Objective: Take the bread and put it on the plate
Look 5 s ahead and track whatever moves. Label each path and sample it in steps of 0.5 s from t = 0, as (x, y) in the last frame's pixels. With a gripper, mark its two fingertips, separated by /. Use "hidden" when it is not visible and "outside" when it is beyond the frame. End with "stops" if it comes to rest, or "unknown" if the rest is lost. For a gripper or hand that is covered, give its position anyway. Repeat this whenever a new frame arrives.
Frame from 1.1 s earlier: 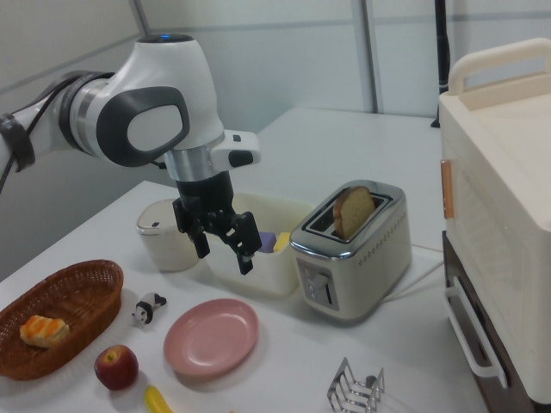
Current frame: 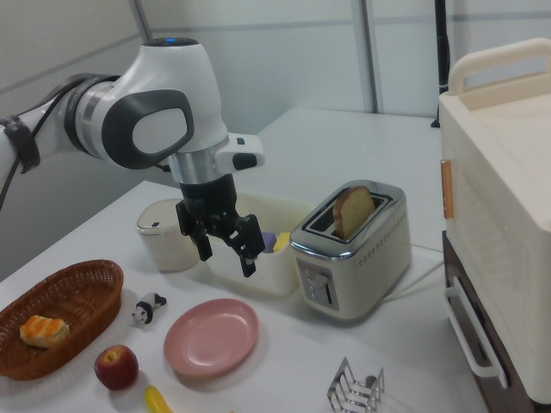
slice of bread: (355, 223) (355, 223) (355, 223) (355, 223) (355, 220) (358, 199) (315, 204) (248, 222) (219, 260) (198, 302) (206, 325)
gripper: (250, 273)/(210, 259) (279, 239)/(240, 226) (324, 214)/(289, 201) (354, 211)/(319, 202) (359, 221)/(334, 216) (350, 206)/(346, 204) (330, 149)/(327, 147) (244, 197)/(240, 195) (211, 254)/(208, 252) (200, 286)/(197, 283) (201, 302)/(191, 293)

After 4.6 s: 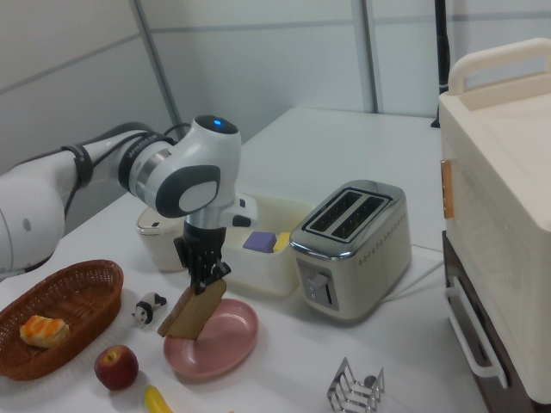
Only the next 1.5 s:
slice of bread: (194, 311) (209, 329) (213, 338) (212, 341)
gripper: (200, 291)/(197, 289) (203, 303)/(188, 290) (228, 293)/(198, 274) (239, 260)/(206, 248)

